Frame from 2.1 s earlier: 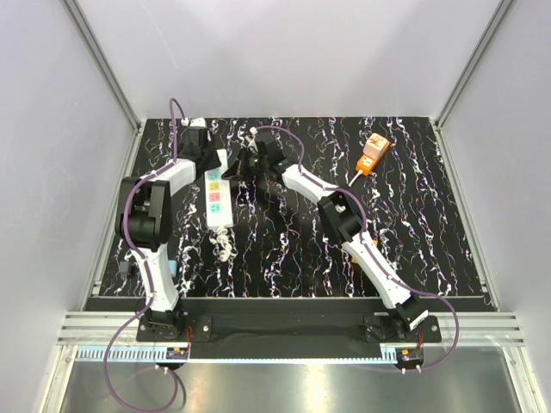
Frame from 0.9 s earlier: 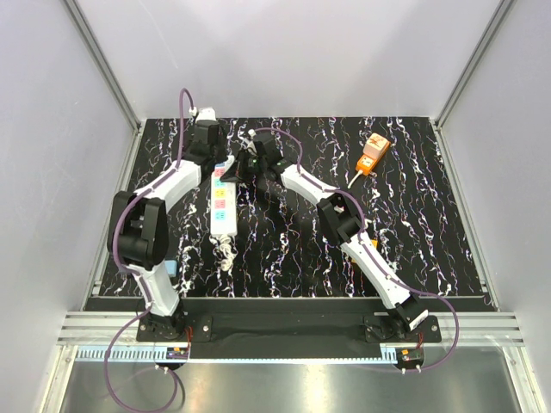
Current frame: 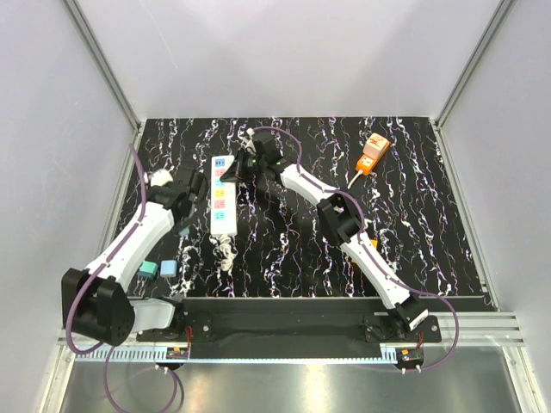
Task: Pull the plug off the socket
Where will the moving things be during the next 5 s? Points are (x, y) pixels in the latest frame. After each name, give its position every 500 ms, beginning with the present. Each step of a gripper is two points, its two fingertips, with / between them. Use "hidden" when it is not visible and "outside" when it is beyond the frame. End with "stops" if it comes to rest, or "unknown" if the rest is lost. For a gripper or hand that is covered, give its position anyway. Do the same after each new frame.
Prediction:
mint green plug: (183, 230) (188, 261) (191, 272) (192, 271) (194, 265) (192, 260) stops
robot's left gripper: (178, 226)/(184, 222) (182, 260)/(189, 256) (186, 268)/(193, 263) (186, 271)/(192, 266) (188, 265)/(195, 261) (183, 267)/(196, 259) (177, 262)/(198, 247) (170, 255)/(197, 236) (190, 241)/(216, 223) (232, 243)/(257, 235) (268, 221)/(294, 220)
robot's right gripper: (221, 181)/(221, 181) (221, 182)/(221, 182) (220, 182)/(220, 182) (220, 181)/(220, 181) (220, 181)/(220, 181) (220, 181)/(220, 181) (220, 182)/(220, 182) (223, 183)/(223, 183) (239, 179)/(239, 179) (306, 232)/(306, 232) (353, 219)/(356, 220)

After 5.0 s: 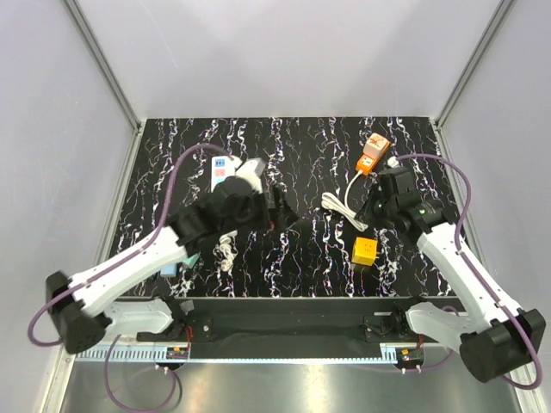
orange power strip: (373, 157) (373, 157) (373, 157) (373, 157) (371, 159) (361, 166) (350, 172) (345, 174) stops
pink cube plug: (376, 145) (376, 145) (376, 145) (376, 145) (374, 148) (365, 155) (352, 162) (347, 165) stops
bundled white cord: (346, 209) (346, 209) (346, 209) (346, 209) (344, 211) (336, 216) (328, 222) (329, 227) stops
robot's left gripper: (271, 217)/(298, 218) (328, 175)/(351, 183) (334, 170)/(354, 174) (342, 187)/(356, 186) (346, 190)/(348, 190) (327, 198)/(327, 198) (317, 203)/(317, 203) (317, 208)/(317, 208) (304, 202)/(321, 196) (319, 168)/(330, 168) (338, 168)/(342, 168)
robot's right gripper: (356, 217)/(359, 217) (385, 208)/(389, 210) (381, 213)/(385, 216) (375, 213)/(380, 216) (371, 214)/(377, 218) (370, 215)/(376, 219) (367, 217)/(374, 221) (367, 220)/(374, 225) (366, 221)/(374, 226) (365, 222)/(375, 227) (361, 214)/(383, 226)

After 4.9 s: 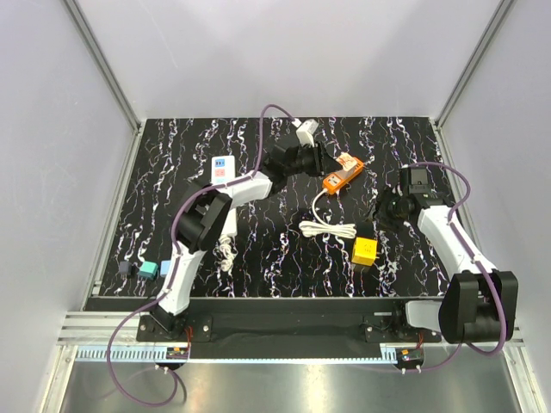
robot's left gripper: (336, 166)/(341, 166) (338, 178)/(339, 178) (333, 180)/(333, 180) (330, 176)/(330, 176) (329, 176)/(329, 176) (329, 175)/(329, 175) (329, 176)/(329, 176) (330, 176)/(330, 176) (334, 179)/(334, 179) stops
robot's right gripper: (364, 219)/(377, 226) (360, 200)/(384, 213) (360, 200)/(383, 214) (356, 188)/(379, 203) (345, 151)/(369, 164) (340, 152)/(363, 164) (331, 157)/(353, 170) (333, 158)/(353, 171) stops

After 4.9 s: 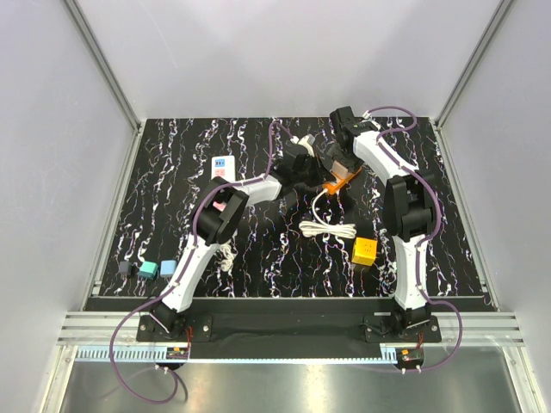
robot's right gripper: (336, 160)/(350, 170) (336, 159)/(350, 169) (336, 159)/(350, 169) (336, 159)/(350, 168) (335, 156)/(350, 165) (334, 158)/(349, 167) (334, 157)/(349, 165) (333, 158)/(348, 165) (333, 152)/(349, 158) stops

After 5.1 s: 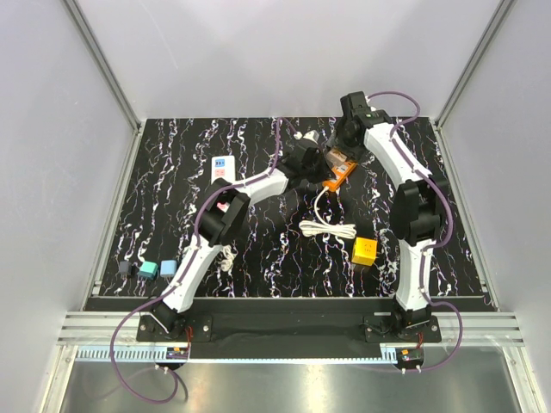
pink cube plug: (337, 156) (369, 170) (413, 200) (401, 230) (403, 238) (403, 243) (405, 250) (405, 250) (405, 250) (405, 250) hidden
robot's left gripper: (334, 176)/(334, 176) (330, 182)/(330, 182) (324, 169)/(324, 169) (316, 170)/(316, 170) (316, 169)/(316, 169) (315, 170)/(315, 170) (315, 170)/(315, 170) (315, 171)/(315, 171) (283, 184)/(301, 184) (234, 219)/(259, 218) unknown
robot's right gripper: (331, 150)/(346, 159) (359, 166)/(375, 176) (422, 194)/(428, 213) (408, 218)/(403, 235) (406, 230)/(401, 247) (407, 232)/(404, 252) (410, 229)/(411, 259) (391, 193)/(409, 218) (330, 195)/(357, 204) (299, 219)/(324, 223) unknown

